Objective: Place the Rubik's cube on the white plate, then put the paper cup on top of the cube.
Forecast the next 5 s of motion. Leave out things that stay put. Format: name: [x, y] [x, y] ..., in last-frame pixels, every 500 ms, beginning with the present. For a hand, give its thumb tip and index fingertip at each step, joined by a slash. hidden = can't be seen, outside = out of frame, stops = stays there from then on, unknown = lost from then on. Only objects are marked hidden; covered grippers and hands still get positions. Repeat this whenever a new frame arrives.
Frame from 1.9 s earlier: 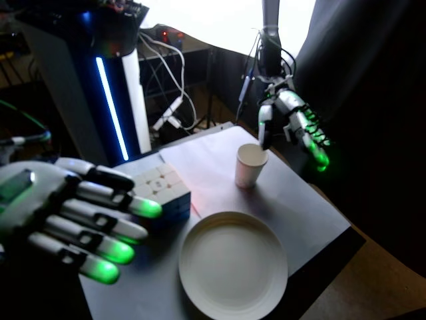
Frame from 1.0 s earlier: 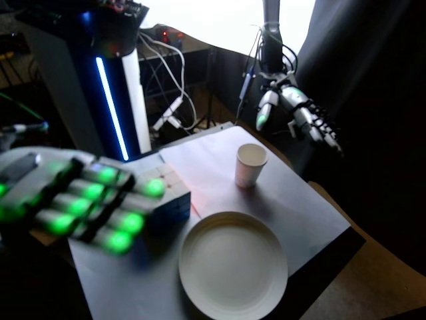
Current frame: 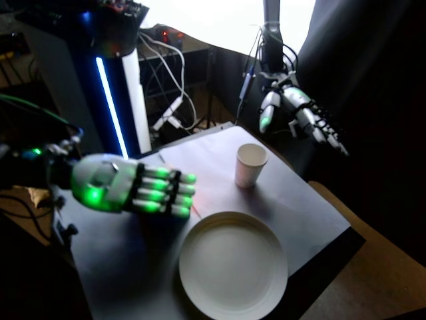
Rubik's cube: [161, 198] [164, 199] [162, 196] [170, 195] [195, 217] [225, 251] [234, 264] [237, 262] stops
left robot hand: [153, 183]/[196, 179] [151, 183]/[196, 188] [149, 179]/[193, 187] [156, 171]/[199, 176] [184, 183]/[226, 198] [219, 209]/[264, 243] [223, 226]/[282, 259] [206, 214]/[256, 247] [160, 194]/[200, 211] [133, 181]/[161, 196] [131, 181]/[161, 195]
right robot hand: [262, 132]/[323, 142] [263, 133]/[325, 144] [263, 133]/[324, 143] [264, 134]/[327, 145] [263, 136]/[325, 148] [262, 138]/[322, 149] [262, 138]/[323, 150] [262, 137]/[323, 147] [261, 135]/[326, 143] [244, 128]/[305, 136] [228, 133]/[272, 148]

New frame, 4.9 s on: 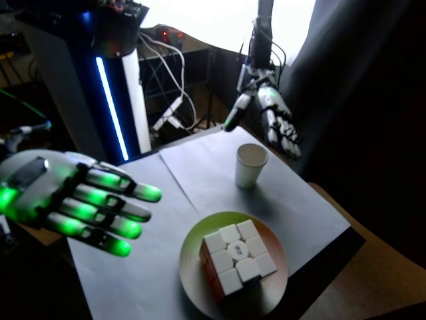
white paper cup: [250, 165] [249, 165] [248, 163] [248, 155] [260, 149] [272, 164] [268, 190] [260, 210] [252, 223] [246, 229] [243, 233]
right robot hand: [227, 130]/[274, 144] [230, 146]/[266, 163] [233, 157]/[259, 174] [233, 150]/[256, 155] [243, 143]/[268, 146] [254, 156]/[285, 163] [250, 178]/[282, 191] [242, 195]/[269, 213] [237, 206]/[260, 238] [236, 206]/[266, 254] [236, 187]/[279, 225]

